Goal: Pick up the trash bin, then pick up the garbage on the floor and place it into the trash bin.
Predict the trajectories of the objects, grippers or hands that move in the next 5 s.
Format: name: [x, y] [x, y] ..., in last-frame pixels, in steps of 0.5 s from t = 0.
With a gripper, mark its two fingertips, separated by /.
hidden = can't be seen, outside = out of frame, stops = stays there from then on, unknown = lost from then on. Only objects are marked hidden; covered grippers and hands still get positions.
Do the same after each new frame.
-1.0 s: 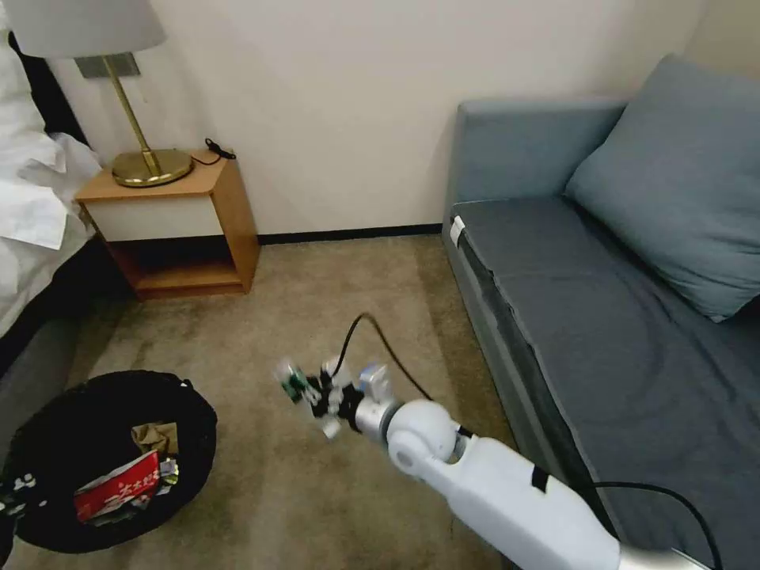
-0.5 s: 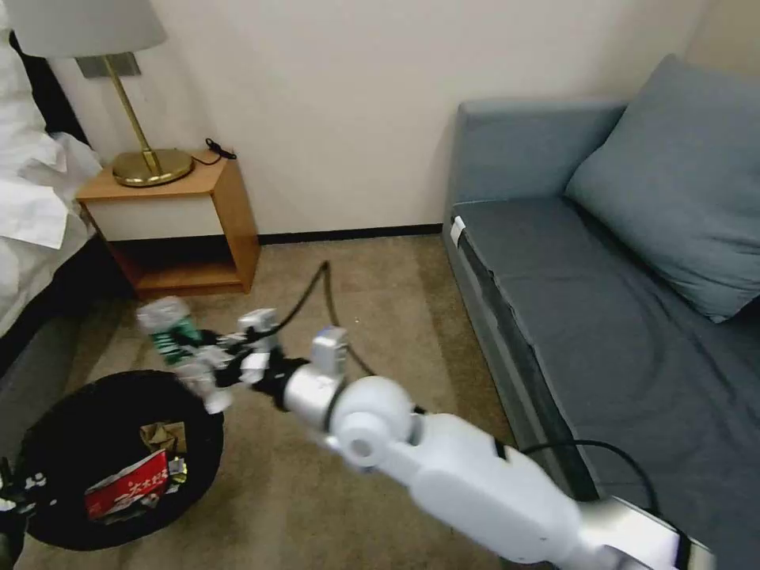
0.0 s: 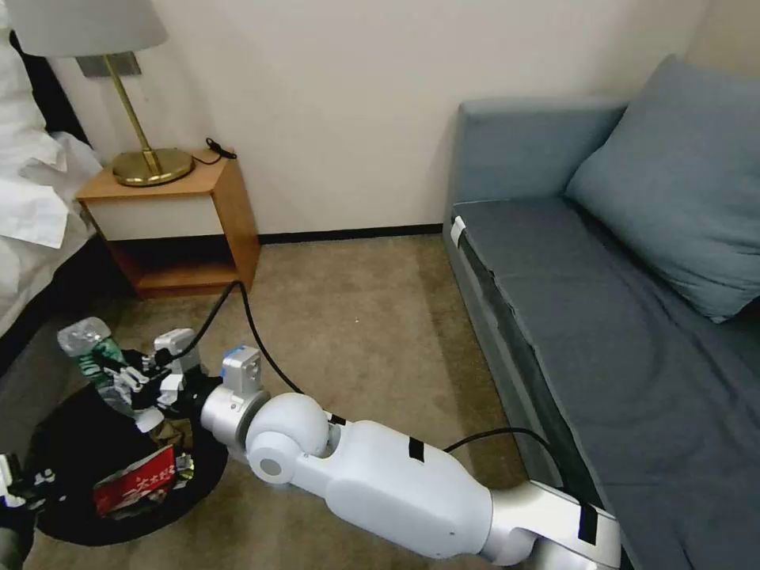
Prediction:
trash bin with black liner: [126, 457] [128, 452] [132, 452] [114, 461] [109, 466] [102, 474] [101, 487] stops
clear plastic bottle with green label: [109, 372] [145, 423] [163, 467] [152, 476] [146, 480] [140, 487] [138, 496] [135, 498] [134, 499] [134, 499] hidden
robot's left gripper: [51, 462]/[53, 461] [56, 458]/[58, 457] [58, 459]/[60, 458] [42, 480]/[43, 479] [41, 485]/[43, 484] [26, 502]/[27, 501] [25, 530]/[34, 522] outside/[34, 497] [19, 442]/[92, 405] [91, 381]/[171, 371] [112, 382]/[189, 374]
robot's right gripper: [106, 350]/[94, 356] [140, 365]/[106, 382] [165, 355]/[99, 392] [333, 302]/[281, 331] [496, 336]/[441, 347] [521, 346]/[463, 356] stops

